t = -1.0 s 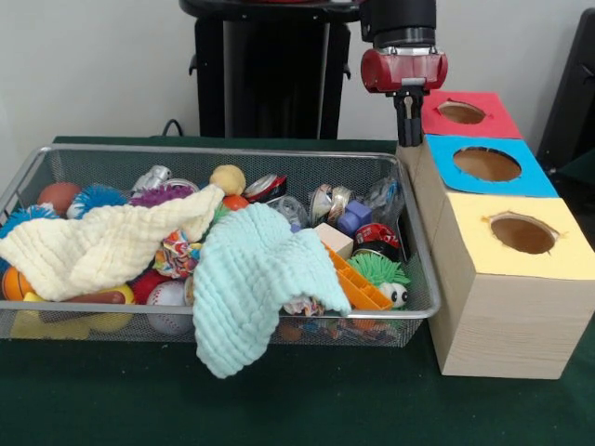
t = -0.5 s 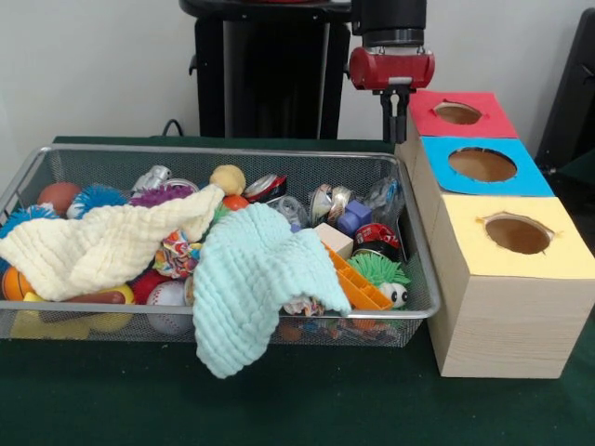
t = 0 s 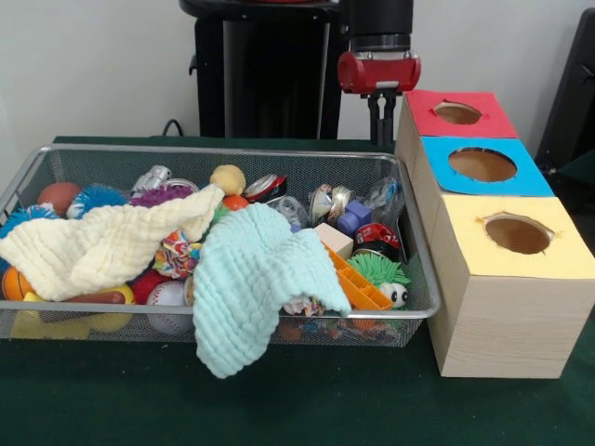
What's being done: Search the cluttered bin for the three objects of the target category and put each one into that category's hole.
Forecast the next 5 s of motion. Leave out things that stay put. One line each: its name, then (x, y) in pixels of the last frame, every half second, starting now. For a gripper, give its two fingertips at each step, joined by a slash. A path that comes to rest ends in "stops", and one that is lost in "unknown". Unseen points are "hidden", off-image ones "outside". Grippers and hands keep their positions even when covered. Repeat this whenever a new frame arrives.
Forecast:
crushed clear plastic bottle: (382, 202) (382, 202) (382, 202) (382, 202) (382, 201) (384, 203) (385, 207) (385, 208) (389, 211) (393, 209) (382, 206)
gripper: (379, 142)/(379, 142) (361, 151)/(361, 151) (370, 152)/(354, 154) (378, 152)/(355, 156) (385, 162)/(362, 166) (382, 179)/(359, 183) (377, 191)/(354, 195) (377, 194)/(355, 199) (389, 188)/(365, 193) (405, 181)/(381, 186) (402, 191)/(379, 197)

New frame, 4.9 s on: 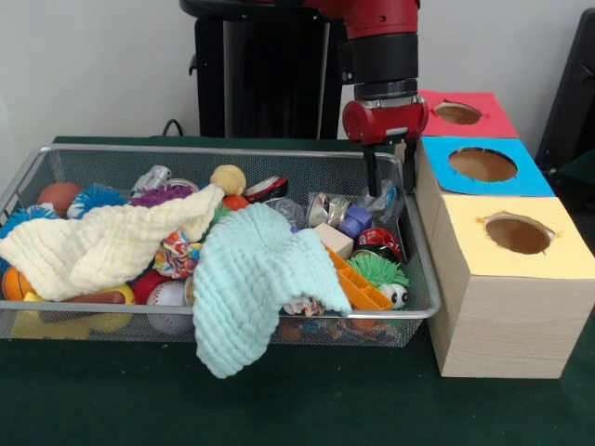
gripper: (402, 188)/(379, 194) (403, 192)/(380, 197) (403, 191)/(380, 196) (403, 191)/(381, 196) (403, 192)/(381, 197) (403, 193)/(381, 199) (397, 197)/(374, 204) (375, 202)/(348, 210) (392, 214)/(369, 222) (394, 222)/(373, 228) (386, 220)/(364, 225)

